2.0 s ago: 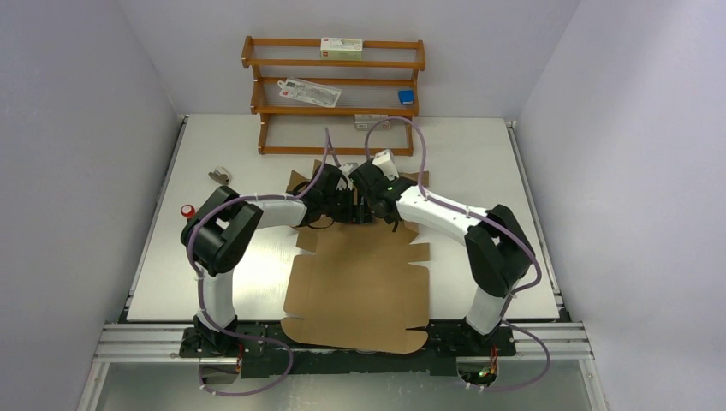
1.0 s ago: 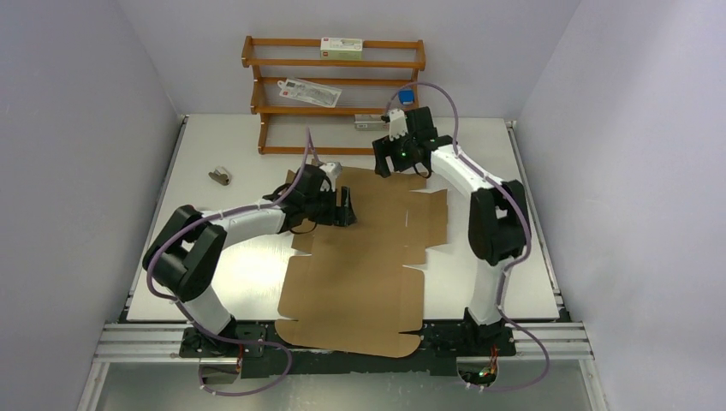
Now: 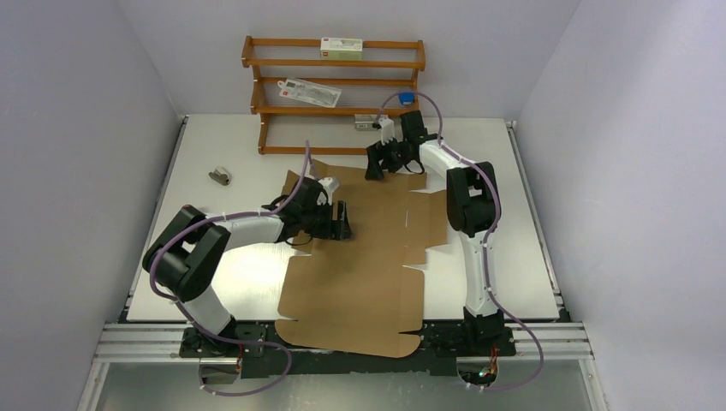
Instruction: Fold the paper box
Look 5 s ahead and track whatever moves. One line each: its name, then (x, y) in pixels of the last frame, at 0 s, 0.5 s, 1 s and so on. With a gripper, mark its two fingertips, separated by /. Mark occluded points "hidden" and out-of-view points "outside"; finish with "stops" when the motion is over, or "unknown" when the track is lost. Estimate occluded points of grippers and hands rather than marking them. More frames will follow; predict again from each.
brown cardboard box: (357, 261) (356, 263) (356, 265) (357, 265) (343, 250) (338, 239) (341, 235) (343, 234) (344, 236) (349, 236) (354, 235)
robot's left gripper: (333, 233)/(353, 236) (333, 234)/(352, 237) (334, 233)/(354, 236) (335, 233)/(354, 235) (326, 213)/(346, 214) (280, 176)/(301, 172) (255, 168)/(276, 164) (265, 168)/(284, 169) (276, 156)/(290, 162) (285, 160)/(286, 161) (287, 172)/(287, 173)
robot's right gripper: (366, 178)/(381, 168) (374, 180)/(380, 175) (373, 185)/(375, 182) (372, 186)/(376, 180) (373, 176)/(374, 175) (375, 167)/(375, 166) (366, 159)/(366, 158) (367, 165)/(367, 164) stops

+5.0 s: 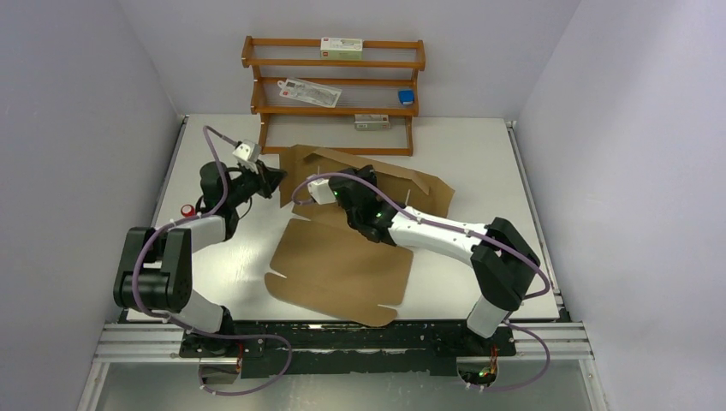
robot's left gripper: (287, 173)/(287, 173) (295, 186)/(296, 186) (303, 195)/(304, 195) (303, 193)/(304, 193) (315, 191)/(315, 191) (313, 200)/(313, 201) (312, 201)/(313, 202) (310, 204)/(316, 206) (291, 193)/(308, 198) (257, 169)/(276, 173) (280, 171)/(293, 175)
robot's right gripper: (368, 166)/(368, 166) (368, 177)/(368, 177) (367, 169)/(367, 169) (361, 164)/(361, 164) (368, 170)/(368, 170) (366, 180)/(366, 179) (361, 181)/(361, 179) stops

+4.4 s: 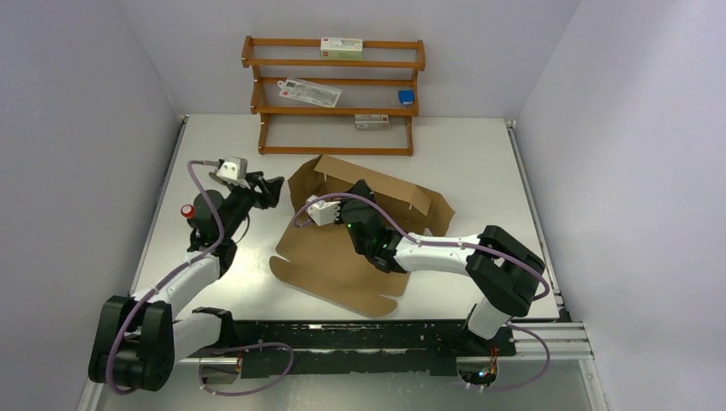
robot's left gripper: (263, 173)/(283, 178) (276, 169)/(289, 172) (296, 175)/(308, 181) (306, 189)/(316, 195) (313, 187)/(323, 195) (316, 180)/(327, 187) (316, 176)/(324, 179) (314, 173)/(320, 173) (311, 172)/(317, 171) stops
robot's right gripper: (359, 182)/(359, 181) (358, 182)/(358, 181) (357, 180)/(357, 180) (356, 181)/(357, 180) (353, 182)/(353, 182) (351, 184)/(351, 183) (349, 184)/(349, 184) (347, 184)/(347, 183) (345, 182)/(345, 181) (344, 181)/(344, 180) (345, 197)/(351, 179)

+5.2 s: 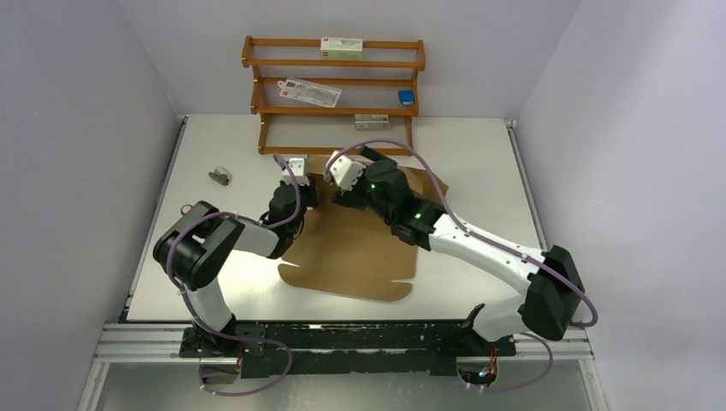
brown cardboard box: (356, 230) (353, 232) (351, 233) (349, 231) (345, 235) (345, 235) (345, 236) (345, 236) (344, 238) (342, 239) (338, 240)
robot's left gripper: (313, 179)/(316, 179) (311, 179)/(313, 180) (313, 180)/(314, 180) (310, 179)/(314, 180) (308, 188)/(313, 189) (307, 185)/(313, 185) (304, 185)/(308, 185) (301, 185)/(306, 185) (288, 187)/(309, 187) (270, 190)/(298, 188) (264, 168)/(291, 163)
robot's right gripper: (350, 185)/(369, 155) (366, 204)/(379, 174) (369, 186)/(374, 171) (369, 178)/(369, 177) (367, 180)/(367, 179) (367, 180)/(367, 179) (365, 180)/(366, 179) (365, 180)/(365, 180) (363, 190)/(366, 179) (362, 198)/(378, 172) (366, 196)/(399, 187)

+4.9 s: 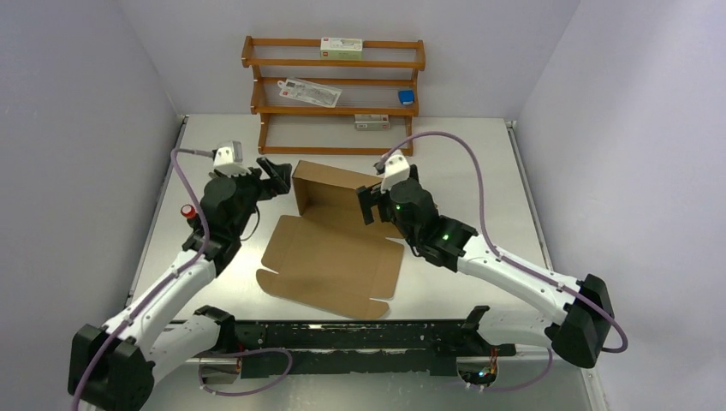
robot's left gripper: (261, 169)/(289, 164) (283, 170)/(306, 166) (294, 173)/(312, 171) (283, 185)/(301, 182) (263, 199)/(286, 193) (260, 173)/(288, 171) (311, 157)/(338, 167) (325, 167)/(348, 180) (324, 170)/(347, 183) stops
robot's right gripper: (363, 197)/(396, 183) (378, 193)/(408, 199) (381, 182)/(404, 192) (362, 180)/(378, 186) (356, 173)/(379, 177) (380, 200)/(406, 202) (378, 209)/(399, 211) (376, 213)/(394, 216) (376, 209)/(385, 209) (360, 214)/(366, 211) (359, 209)/(369, 202)

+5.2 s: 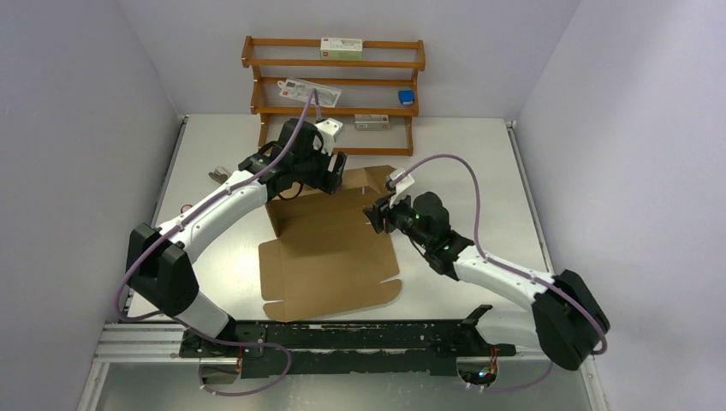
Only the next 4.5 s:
brown cardboard box: (331, 242) (331, 242) (331, 243) (323, 238) (313, 230) (314, 227) (315, 225) (316, 223) (312, 218) (308, 214)
robot's left gripper: (318, 170)/(341, 182) (317, 170)/(341, 182) (318, 170)/(341, 182) (319, 172)/(342, 184) (297, 159)/(324, 170) (320, 226)/(345, 238) (345, 226)/(372, 241) (353, 220)/(382, 231) (352, 215)/(378, 222) (343, 208)/(361, 210)
robot's right gripper: (364, 208)/(377, 199) (384, 180)/(402, 167) (383, 173)/(397, 155) (379, 179)/(381, 175) (378, 181)/(379, 180) stops

